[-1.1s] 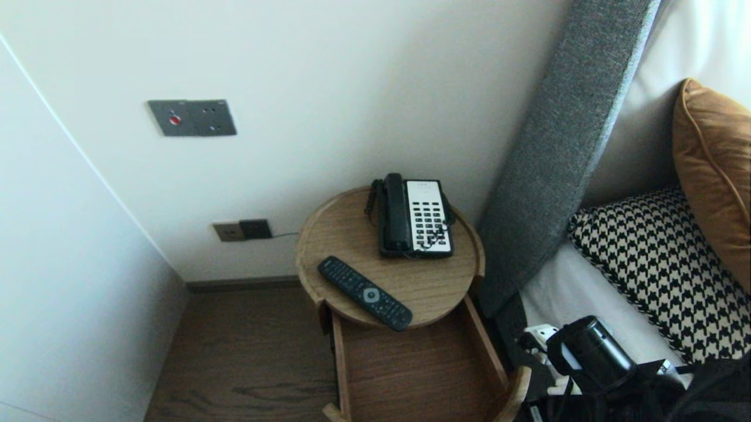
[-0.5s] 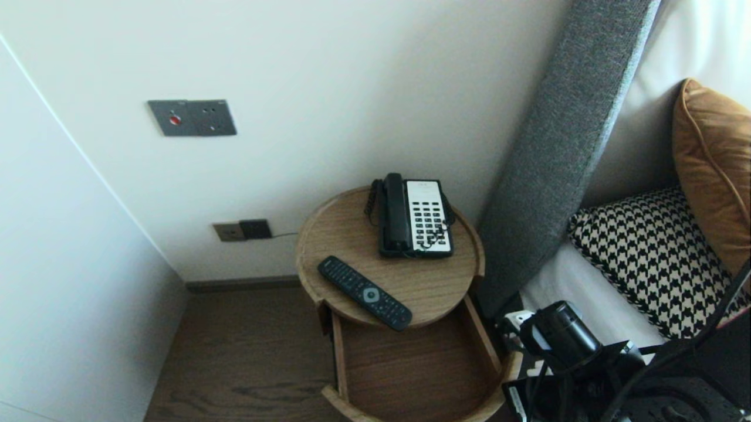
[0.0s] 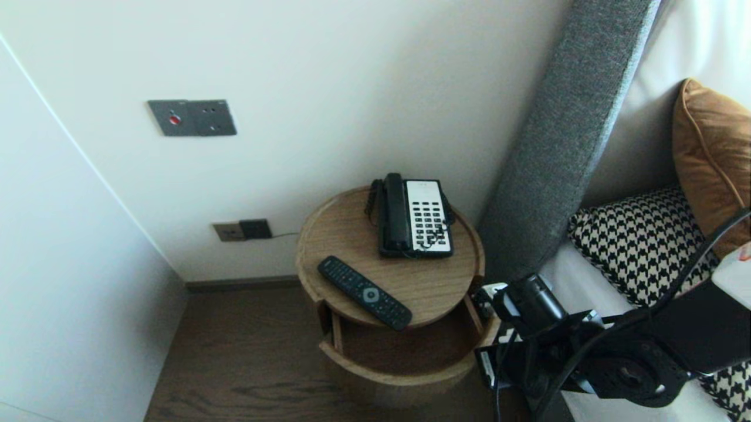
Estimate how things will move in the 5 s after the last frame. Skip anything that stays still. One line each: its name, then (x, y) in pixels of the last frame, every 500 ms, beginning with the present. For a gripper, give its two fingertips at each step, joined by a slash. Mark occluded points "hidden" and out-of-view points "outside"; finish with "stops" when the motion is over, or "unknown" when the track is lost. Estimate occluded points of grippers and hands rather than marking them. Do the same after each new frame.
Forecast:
wooden nightstand drawer: (405, 335) (396, 312) (394, 305) stops
robot's right gripper: (481, 363)/(482, 363) (462, 338)/(464, 338) (455, 328)/(456, 328) (458, 329)/(459, 329) (504, 340)/(506, 340) (618, 341)/(621, 341) (718, 361)/(721, 361) outside outside outside outside

